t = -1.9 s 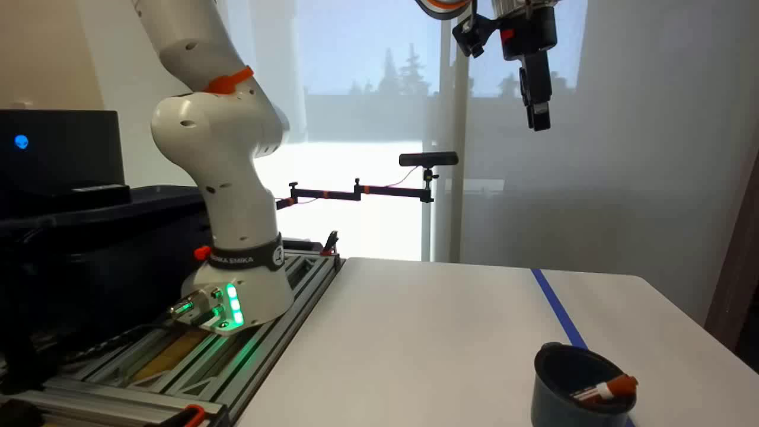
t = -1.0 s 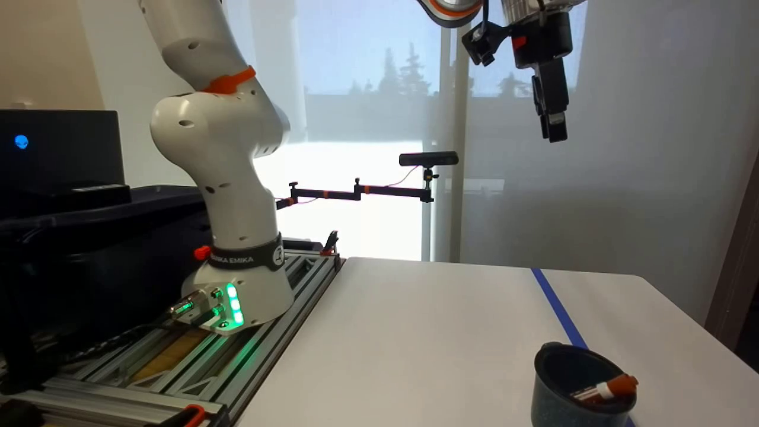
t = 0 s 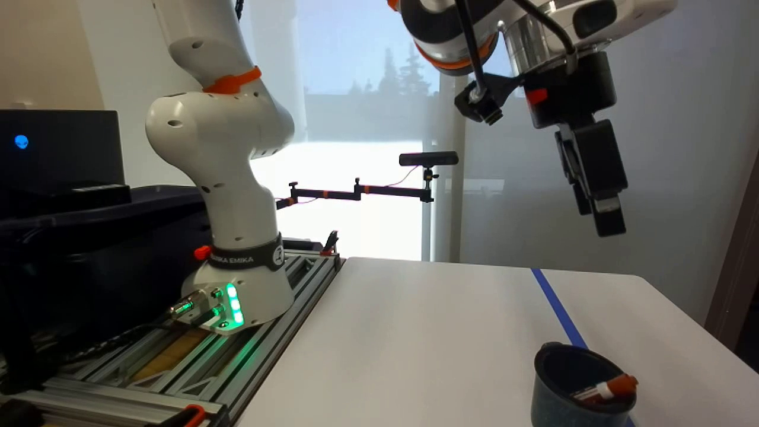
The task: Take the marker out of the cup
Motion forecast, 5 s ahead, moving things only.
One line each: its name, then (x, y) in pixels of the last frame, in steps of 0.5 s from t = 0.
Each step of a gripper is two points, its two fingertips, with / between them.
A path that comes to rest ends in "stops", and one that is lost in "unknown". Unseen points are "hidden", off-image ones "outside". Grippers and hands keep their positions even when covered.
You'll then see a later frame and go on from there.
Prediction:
gripper: (614, 234)/(591, 215) (617, 286)/(591, 257) (616, 291)/(590, 261) (605, 319)/(582, 283) (603, 358)/(584, 312) (603, 356)/(593, 329) (619, 385)/(609, 358) (619, 399)/(610, 374) (617, 396)/(607, 372) (613, 397)/(608, 385) (616, 399)/(611, 387)

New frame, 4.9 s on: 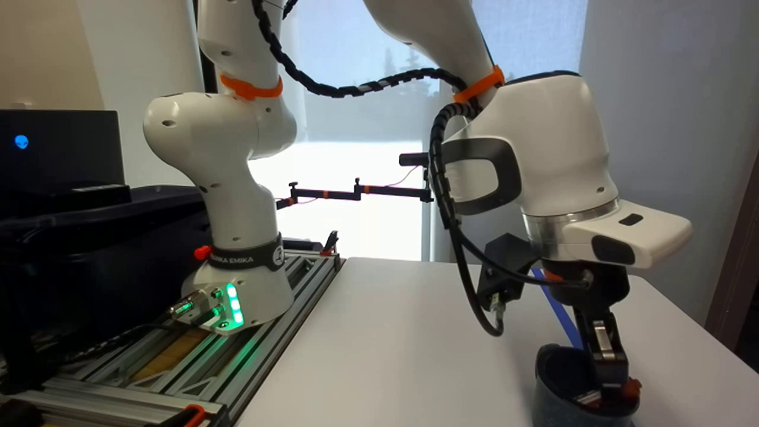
red marker: (599, 397) (620, 387) (593, 326) (524, 287) (489, 300) (481, 337) (471, 356) (476, 369) stops
gripper: (613, 398)/(609, 386) (640, 379)/(632, 368) (620, 314)/(613, 307) (542, 270)/(537, 266) (504, 286)/(498, 281) (497, 321)/(491, 315) (490, 343)/(483, 338) (487, 357)/(481, 353) (493, 357)/(492, 356) (524, 371)/(501, 349) (525, 399)/(499, 361)

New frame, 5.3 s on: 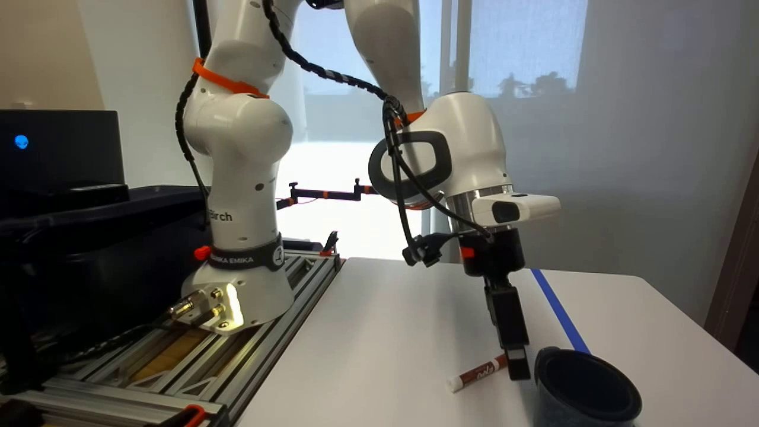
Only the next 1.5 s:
gripper: (520, 377)/(508, 348) (485, 335)/(487, 318) (459, 308)/(463, 287) (449, 295)/(453, 268)

